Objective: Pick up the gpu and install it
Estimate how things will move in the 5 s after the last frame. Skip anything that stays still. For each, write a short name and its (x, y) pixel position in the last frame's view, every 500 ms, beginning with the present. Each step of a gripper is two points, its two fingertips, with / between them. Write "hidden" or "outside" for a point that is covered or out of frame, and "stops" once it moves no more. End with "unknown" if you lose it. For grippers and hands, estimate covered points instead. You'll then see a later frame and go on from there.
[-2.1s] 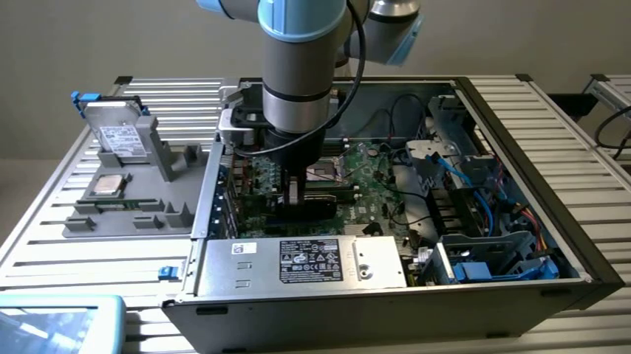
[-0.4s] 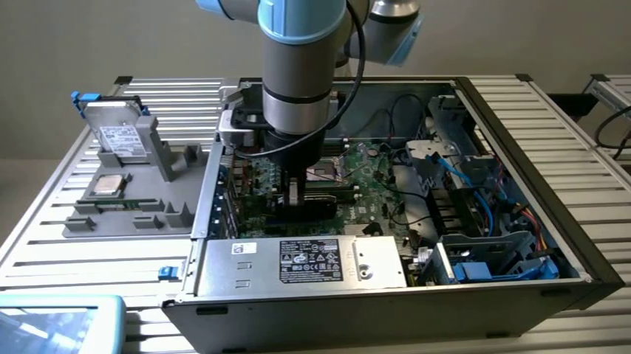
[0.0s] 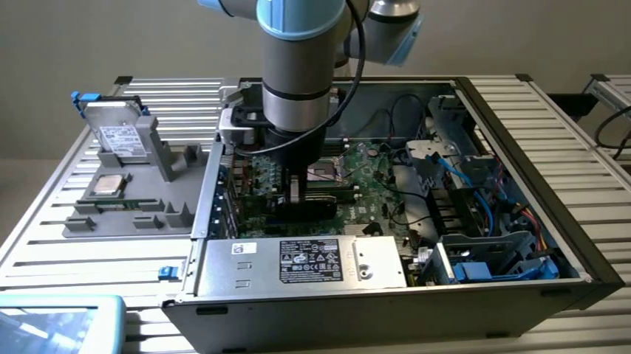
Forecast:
gripper: (292, 199)/(292, 216) (293, 193)/(293, 210) (292, 183)/(293, 200) (292, 175)/(292, 192) (292, 175)/(292, 192) (292, 175)/(292, 192) (292, 179)/(292, 188) (291, 184)/(291, 185) (284, 185)/(284, 186) (279, 186)/(279, 187) (276, 189)/(276, 190)

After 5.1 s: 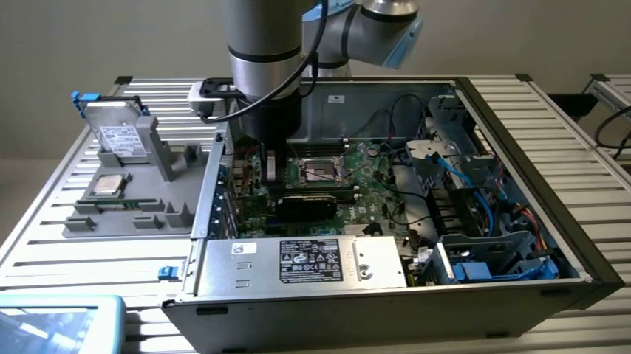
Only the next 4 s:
gripper: (276, 190)/(276, 191) (277, 194)/(277, 195) (277, 196)/(277, 197) (281, 188)/(281, 189) (293, 188)/(293, 189) (296, 191)/(296, 192) (296, 193)/(296, 194) (294, 194)/(294, 195) (292, 188)/(292, 189)

